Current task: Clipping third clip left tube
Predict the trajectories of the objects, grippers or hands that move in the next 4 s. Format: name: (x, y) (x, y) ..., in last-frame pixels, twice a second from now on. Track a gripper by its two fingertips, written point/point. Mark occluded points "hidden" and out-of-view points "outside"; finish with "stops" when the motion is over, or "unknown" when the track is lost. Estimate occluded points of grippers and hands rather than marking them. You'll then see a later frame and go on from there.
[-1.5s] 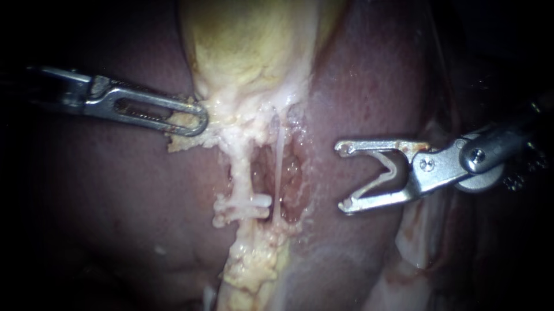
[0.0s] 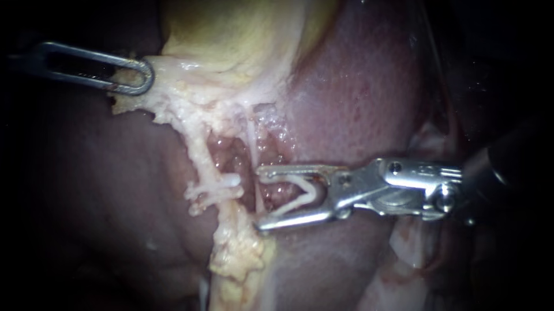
white surgical clip: (292, 194) (273, 187) (255, 180) (231, 173) (203, 166) (198, 161) (194, 159) (193, 158) (196, 155)
right gripper: (257, 171)/(257, 225) (240, 165)/(237, 217) (222, 159)/(218, 209) (199, 152)/(193, 201) (168, 145)/(164, 190) (163, 140)/(158, 183) (160, 145)/(155, 173) (160, 149)/(158, 161) (164, 146)/(161, 158)

